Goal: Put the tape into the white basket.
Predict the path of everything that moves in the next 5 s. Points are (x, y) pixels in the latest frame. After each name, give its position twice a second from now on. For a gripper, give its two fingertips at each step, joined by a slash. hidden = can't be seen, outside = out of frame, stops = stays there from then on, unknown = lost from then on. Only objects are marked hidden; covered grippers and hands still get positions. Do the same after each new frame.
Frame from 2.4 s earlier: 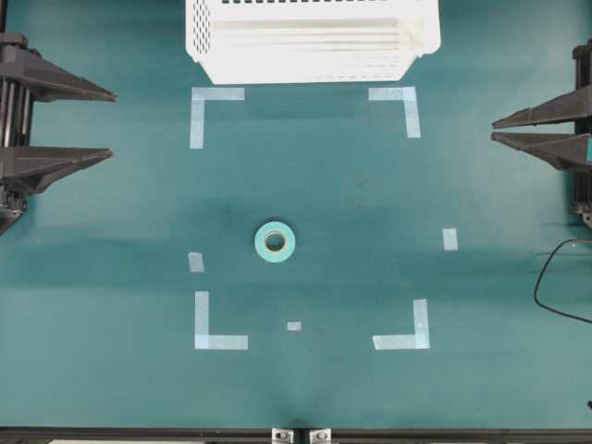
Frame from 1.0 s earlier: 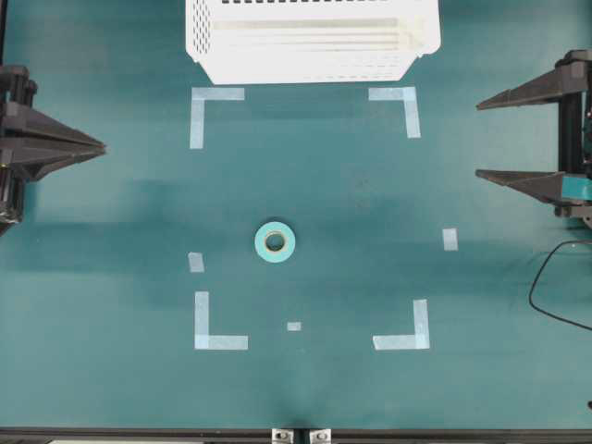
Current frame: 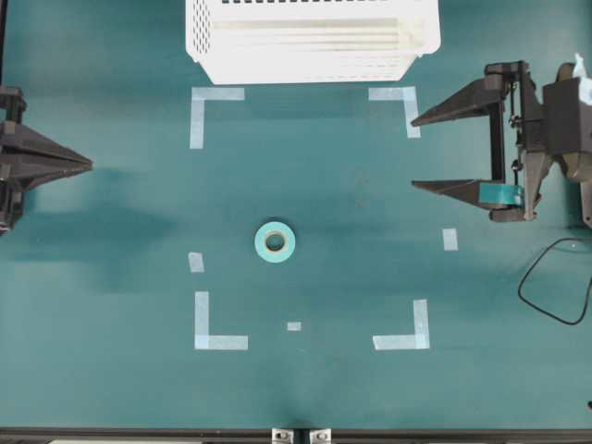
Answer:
robot's right gripper: (419, 190)/(417, 119) (398, 194)/(398, 125) (365, 209)/(365, 144) (341, 226)/(340, 164) (324, 237)/(321, 176) (312, 242)/(310, 183) (301, 253)/(298, 193) (292, 261)/(288, 203) (285, 271)/(280, 214) (279, 273)/(275, 216) (277, 273)/(273, 217)

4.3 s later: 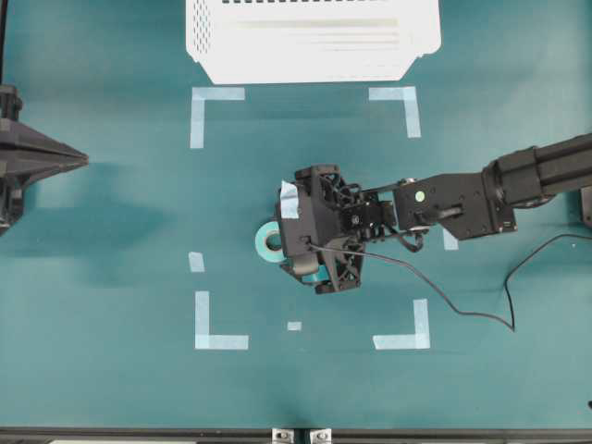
teal tape roll: (275, 241) (275, 242) (275, 242) (272, 240) (272, 234) (278, 212) (283, 190) (292, 159) (311, 99) (330, 38) hidden
robot's right gripper: (282, 272)/(277, 215) (278, 273)/(273, 217) (275, 265)/(271, 223) (271, 263)/(267, 222) (272, 258)/(267, 216) (280, 250)/(274, 204) (287, 244)/(280, 196) (286, 182)/(286, 132) (300, 94)/(309, 47) (319, 37)/outside (333, 0)/outside

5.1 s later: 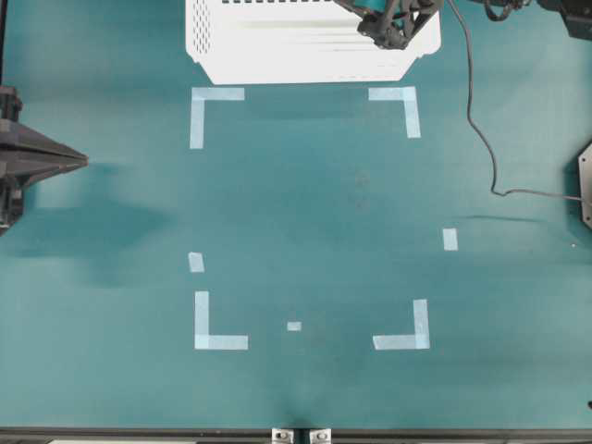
robot's right gripper: outside outside (332, 16)/outside (320, 90)/(335, 24) (330, 166)/(333, 100) (357, 190)/(355, 122) (399, 189)/(397, 120) (462, 186)/(459, 113) (512, 182)/(510, 108) (520, 190)/(517, 121) (518, 195)/(516, 130)

